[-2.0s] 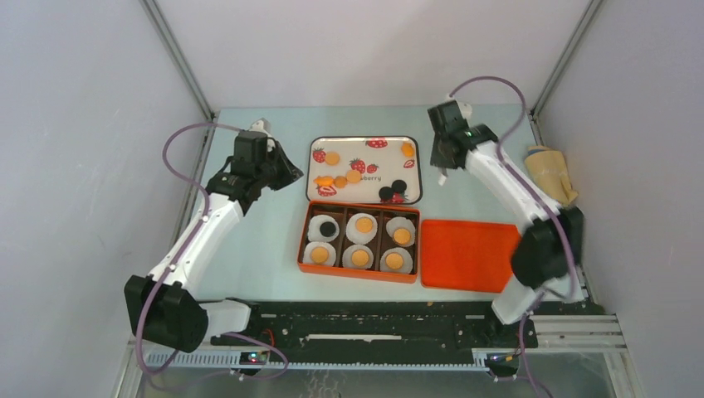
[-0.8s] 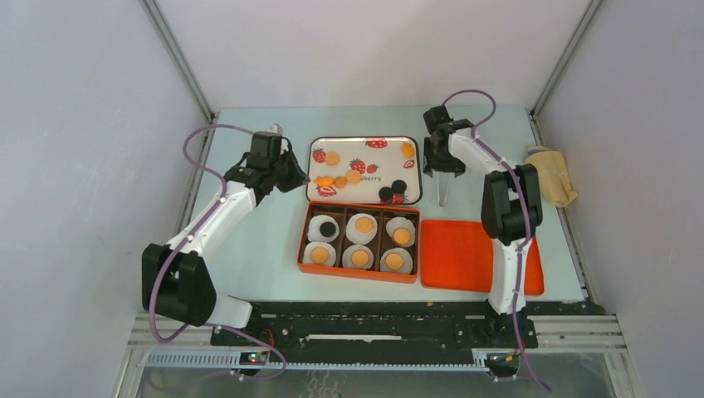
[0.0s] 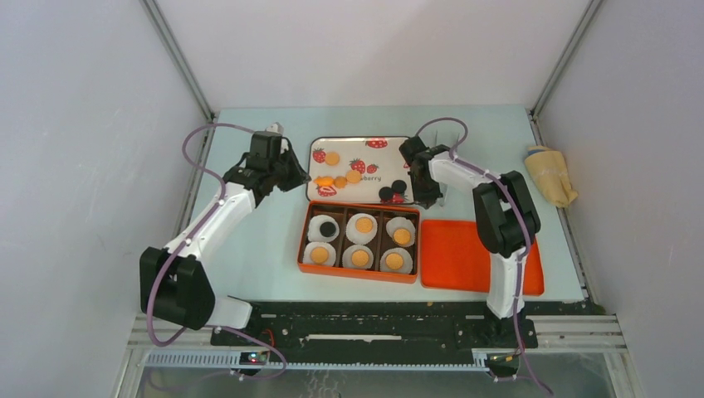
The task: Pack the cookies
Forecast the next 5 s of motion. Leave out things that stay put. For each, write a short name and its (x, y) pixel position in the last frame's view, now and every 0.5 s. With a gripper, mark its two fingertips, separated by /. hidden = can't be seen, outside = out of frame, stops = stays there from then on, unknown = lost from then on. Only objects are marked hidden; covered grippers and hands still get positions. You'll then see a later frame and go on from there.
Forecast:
strawberry-print tray with cookies: (363, 170) (337, 155) (330, 150) stops
orange cookie box: (359, 241) (359, 241) (359, 241) (359, 241) (359, 236) (356, 227) (349, 223) stops
orange lid: (481, 257) (481, 257) (481, 257) (481, 257) (481, 257) (481, 257) (481, 257) (480, 256) (473, 246) (457, 220) (430, 197)
left gripper: (311, 177)/(309, 180) (307, 176)/(304, 180) (322, 186)/(318, 189) (346, 204)/(341, 205) (355, 204)/(350, 205) (344, 198)/(339, 199) (337, 192)/(332, 194) (340, 172)/(335, 177) (349, 166)/(345, 173) (367, 159)/(365, 170) (376, 164)/(375, 178)
right gripper: (424, 207)/(430, 206) (394, 180)/(400, 179) (402, 186)/(409, 185) (431, 213)/(439, 213) (432, 239)/(440, 238) (417, 252)/(424, 252) (412, 256)/(421, 256) (413, 259)/(422, 258) (414, 262)/(419, 262) (406, 245)/(408, 251) (386, 229)/(388, 235)

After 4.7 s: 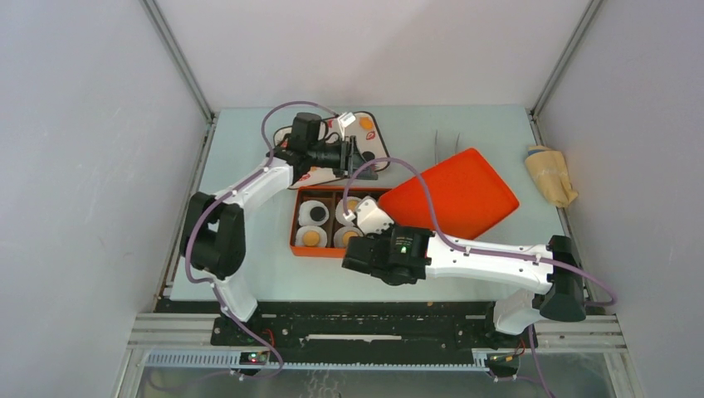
metal tongs: (444, 168) (444, 168) (444, 168) (444, 168) (447, 165) (453, 160) stops
orange lid: (449, 200) (414, 195) (414, 201) (410, 208) (402, 218) (434, 237) (451, 246) (456, 247) (456, 243) (460, 242) (461, 240)
left gripper: (375, 163)/(376, 178) (376, 165)/(374, 178) (378, 169)/(376, 182) (380, 173)/(377, 185) (378, 179)/(373, 186) (373, 180)/(366, 189) (369, 177)/(360, 184) stops
right gripper: (403, 230)/(405, 236) (371, 228)/(373, 234) (368, 228)/(370, 235) (366, 231)/(368, 238) (368, 234)/(370, 241) (385, 241)/(387, 247) (396, 253)/(398, 260) (401, 258)/(403, 264) (405, 254)/(407, 261) (407, 248)/(410, 255) (405, 246)/(408, 254)

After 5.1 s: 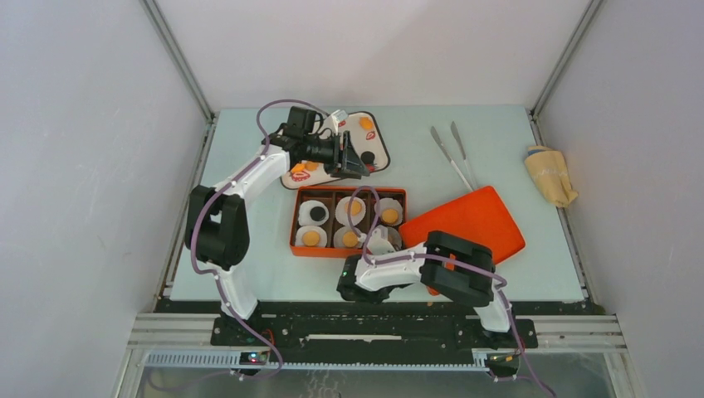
orange lid: (461, 240) (438, 216) (415, 187) (404, 177) (396, 180) (376, 162) (361, 149) (343, 149) (345, 146) (351, 153) (352, 159)
left gripper: (370, 173)/(360, 179) (374, 157)/(366, 164) (375, 156)/(369, 166) (382, 164)/(375, 168) (382, 175)/(376, 177) (364, 159)/(359, 162) (349, 145)/(344, 151) (332, 149)/(327, 154) (333, 144)/(327, 149) (338, 148)/(332, 152) (340, 153)/(333, 157)
right gripper: (404, 246)/(407, 254) (399, 246)/(403, 252) (390, 229)/(393, 238) (384, 223)/(385, 234) (379, 223)/(381, 233) (391, 206)/(393, 216) (389, 184)/(414, 196) (397, 188)/(409, 203) (371, 185)/(386, 214) (364, 178)/(390, 198) (370, 194)/(379, 201)

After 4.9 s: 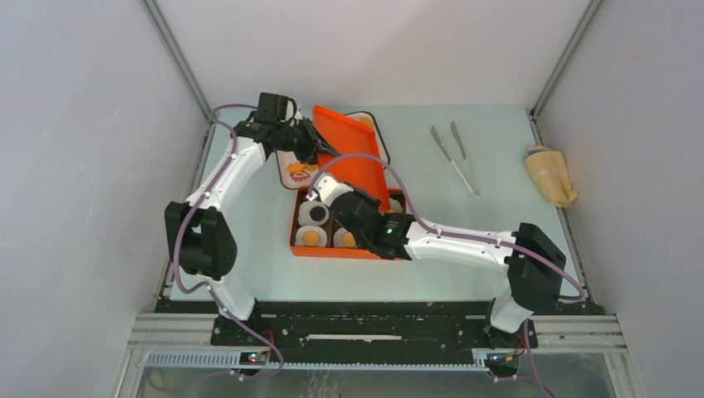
orange lid: (352, 158) (354, 163) (377, 163) (388, 158) (376, 170) (354, 192) (341, 209) (345, 213) (350, 215) (353, 216) (358, 218)
left gripper: (340, 154)/(334, 157) (344, 143)/(327, 157) (339, 91)/(321, 108) (329, 78)/(306, 96) (307, 122)/(295, 142) (296, 167)/(295, 183) (293, 195)/(295, 208) (298, 201)/(298, 214) (310, 213)/(309, 224) (326, 213)/(324, 223) (343, 208)/(338, 215)
right gripper: (371, 195)/(380, 202) (366, 187)/(374, 191) (380, 172)/(386, 178) (392, 162)/(398, 169) (401, 169)/(406, 175) (390, 185)/(396, 190) (376, 201)/(382, 205) (380, 205)/(386, 209) (386, 208)/(391, 212) (388, 210)/(394, 214) (390, 206)/(412, 225)

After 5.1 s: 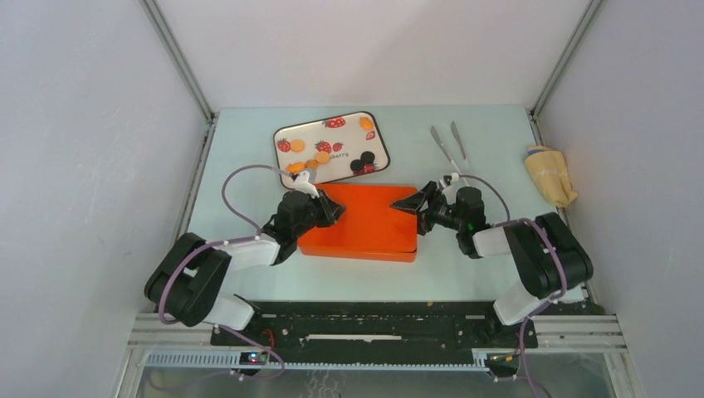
orange cookie box: (359, 224) (367, 225) (368, 225) (371, 225) (373, 224) stops
orange lid: (359, 219) (367, 219) (368, 220) (371, 220) (373, 220) stops
left gripper: (345, 208)/(340, 214) (356, 207)/(350, 213) (359, 209)/(354, 215) (342, 216)/(337, 221) (322, 222)/(318, 228) (315, 222)/(311, 228) (318, 221)/(314, 226) (337, 215)/(332, 221) (356, 210)/(352, 214) stops
right gripper: (391, 206)/(416, 228) (410, 206)/(431, 226) (433, 210)/(446, 223) (435, 216)/(442, 224) (435, 217)/(439, 224) (430, 215)/(434, 222) (437, 205)/(441, 211) (429, 188)/(434, 193) (410, 222)/(418, 224) (411, 210)/(419, 212) (416, 192)/(424, 194)

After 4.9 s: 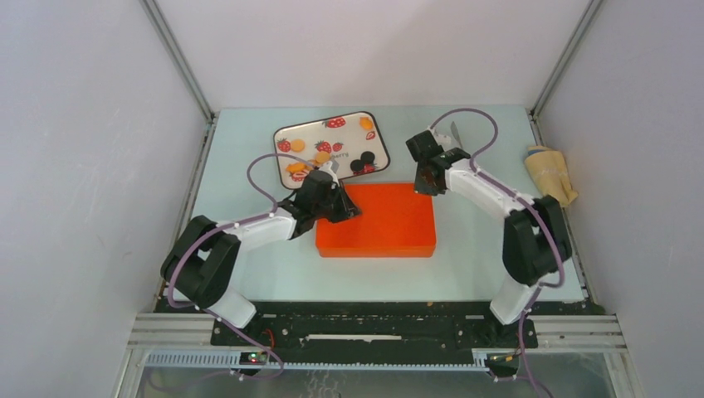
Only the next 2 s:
left gripper: (361, 211)/(356, 215) (363, 212)/(359, 217) (366, 213)/(362, 218) (367, 215)/(363, 220) (341, 197)/(335, 207)
right gripper: (416, 191)/(424, 194) (416, 193)/(424, 196) (409, 225)/(417, 227) (411, 237)/(419, 239) (418, 225)/(425, 228)

